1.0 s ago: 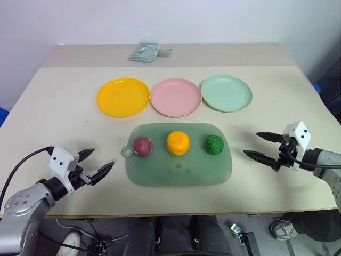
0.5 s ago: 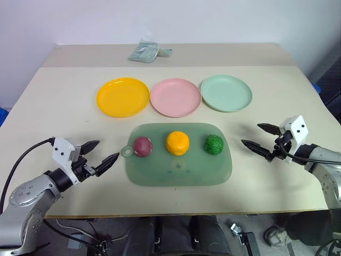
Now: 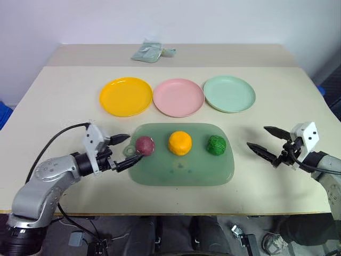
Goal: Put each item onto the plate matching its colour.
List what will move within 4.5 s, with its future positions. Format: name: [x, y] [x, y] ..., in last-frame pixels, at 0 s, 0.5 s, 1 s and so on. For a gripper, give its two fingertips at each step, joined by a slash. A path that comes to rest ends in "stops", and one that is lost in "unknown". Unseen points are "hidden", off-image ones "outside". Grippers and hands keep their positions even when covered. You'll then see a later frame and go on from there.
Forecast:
purple round vegetable: [144, 146] [145, 140] [165, 102] [175, 100] [169, 102] [174, 100] [176, 101] [173, 101] [170, 101] [167, 100]
orange fruit: [180, 143] [181, 143] [182, 143] [183, 143] [180, 138] [164, 116] [132, 102] [122, 99] [119, 99] [117, 99]
green toy cabbage: [216, 145] [216, 145] [219, 145] [219, 145] [218, 145] [218, 145] [219, 146] [221, 131] [224, 108] [228, 85]
left gripper: [131, 136]/[144, 155] [139, 132]/[152, 147] [161, 94]/[175, 105] [170, 91]/[184, 103] [182, 123]/[186, 145] [161, 105]/[171, 118] [123, 85]/[138, 92] [123, 88]/[143, 100] [134, 105]/[152, 120] [144, 123]/[162, 140]
right gripper: [264, 127]/[247, 142] [243, 134]/[228, 156] [228, 123]/[213, 144] [226, 127]/[210, 147] [228, 128]/[212, 149] [227, 128]/[212, 149] [227, 129]/[211, 148] [229, 120]/[213, 135] [232, 101]/[216, 112] [235, 83]/[219, 88]

